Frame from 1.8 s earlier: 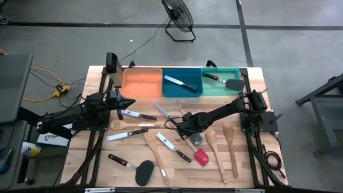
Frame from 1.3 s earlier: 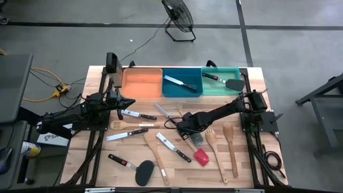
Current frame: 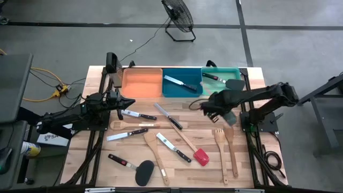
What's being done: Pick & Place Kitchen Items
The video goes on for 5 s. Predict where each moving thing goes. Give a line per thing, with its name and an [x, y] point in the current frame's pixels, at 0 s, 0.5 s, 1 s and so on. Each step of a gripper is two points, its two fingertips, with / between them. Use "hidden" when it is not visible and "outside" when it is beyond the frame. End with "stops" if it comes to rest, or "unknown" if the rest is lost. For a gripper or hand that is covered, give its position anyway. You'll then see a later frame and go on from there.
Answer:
gray spatula with wooden handle: [219, 105] [226, 88] [227, 81] [224, 80] stops
robot's right gripper: [222, 109]/[224, 107] [230, 88]/[231, 87] [233, 81]/[234, 80] [227, 80]/[227, 78] [226, 82]/[226, 81] [226, 83]/[227, 81] [226, 83]/[226, 81] [225, 84]/[227, 79] [229, 88]/[231, 84] [232, 93]/[232, 93] [239, 101]/[239, 101]

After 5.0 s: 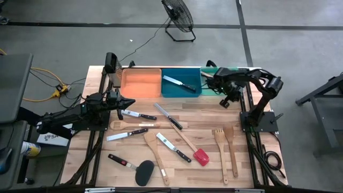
robot's right gripper: [239, 101]/[239, 101] [239, 93]/[239, 93] [239, 93]/[239, 93] [241, 98]/[241, 98] [242, 92]/[242, 92] [239, 93]/[239, 93] [218, 101]/[218, 101] [206, 115]/[206, 115] [197, 128]/[197, 128] [192, 137]/[192, 137] [189, 145]/[189, 144]

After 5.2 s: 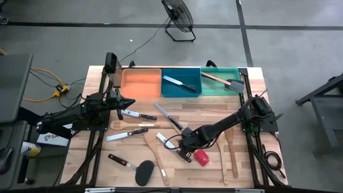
red spatula with wooden handle: [192, 146] [192, 146] [193, 146] [193, 146] [192, 147] [196, 143] [202, 132] [203, 113] [205, 94] [214, 79] [225, 79]
robot's right gripper: [189, 147]/[191, 145] [191, 150]/[196, 146] [193, 150]/[197, 147] [194, 150]/[196, 147] [194, 150]/[196, 148] [195, 148]/[196, 146] [208, 131]/[208, 129] [204, 115]/[205, 113] [208, 94]/[209, 92] [217, 80]/[218, 78] [229, 80]/[230, 79]

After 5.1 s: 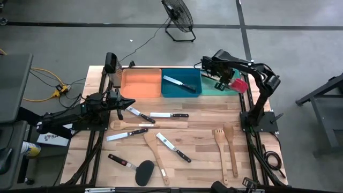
robot's right gripper: [231, 81]/[231, 80] [230, 82]/[230, 81] [227, 82]/[227, 80] [228, 83]/[229, 82] [226, 83]/[227, 80] [225, 84]/[229, 80] [226, 84]/[232, 80] [219, 92]/[226, 89] [216, 113]/[224, 110] [219, 136]/[226, 134] [219, 148]/[227, 147]

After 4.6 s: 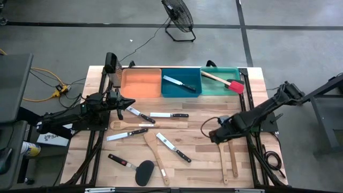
wooden fork spoon: [222, 153] [222, 153] [222, 153] [222, 153] [222, 153] [221, 153] [221, 153] [217, 149] [205, 139] [188, 125] [174, 110]
robot's right gripper: [220, 138]/[227, 137] [218, 149]/[226, 148] [217, 149]/[225, 148] [218, 149]/[226, 148] [218, 149]/[225, 149] [219, 149]/[223, 148] [219, 149]/[222, 148] [215, 142]/[217, 141] [203, 138]/[205, 137] [186, 126]/[188, 124] [171, 109]/[172, 106]

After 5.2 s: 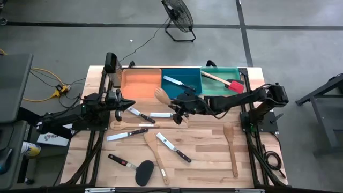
wooden fork spoon: [170, 105] [165, 96] [162, 87] [161, 83] [161, 83] [161, 83] [159, 83] [153, 81] [143, 79] [136, 75] [132, 71]
robot's left gripper: [135, 101]/[135, 101] [137, 99]/[137, 101] [141, 95]/[141, 103] [157, 87]/[158, 95] [166, 86]/[167, 94] [167, 88]/[167, 91] [166, 88]/[166, 91] [153, 81]/[155, 83] [139, 75]/[141, 77] [131, 74]/[133, 76] [130, 75]/[132, 76]
robot's right gripper: [168, 105]/[170, 103] [163, 97]/[163, 94] [161, 88]/[161, 85] [161, 85]/[161, 82] [161, 85]/[161, 82] [161, 85]/[162, 82] [161, 87]/[162, 80] [162, 84]/[166, 76] stops

